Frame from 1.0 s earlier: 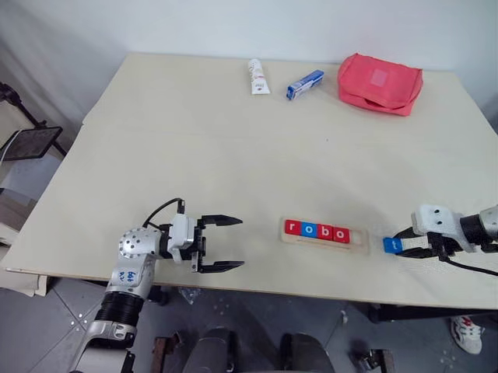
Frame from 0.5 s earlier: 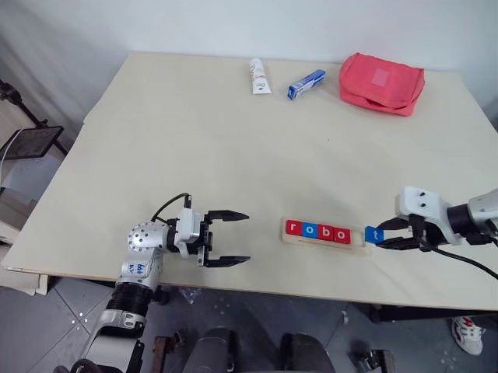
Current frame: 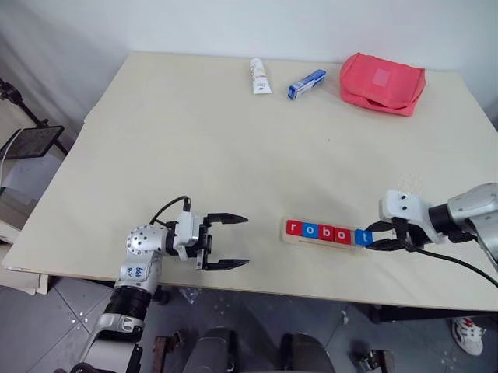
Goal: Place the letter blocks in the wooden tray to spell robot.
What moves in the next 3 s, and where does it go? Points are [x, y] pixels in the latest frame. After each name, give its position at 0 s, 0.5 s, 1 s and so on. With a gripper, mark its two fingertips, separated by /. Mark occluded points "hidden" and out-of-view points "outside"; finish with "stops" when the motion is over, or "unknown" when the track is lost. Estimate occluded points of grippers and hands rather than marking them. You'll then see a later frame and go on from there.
left gripper: [248, 221]/[250, 261] [248, 221]/[250, 261] [248, 221]/[250, 261] [249, 219]/[250, 260] [241, 214]/[243, 253] [227, 204]/[231, 243] [215, 194]/[222, 231]
right gripper: [366, 229]/[365, 247] [360, 225]/[361, 258] [364, 224]/[361, 256] [366, 241]/[365, 249] [373, 242]/[371, 253] [390, 235]/[386, 260] [408, 223]/[402, 259]

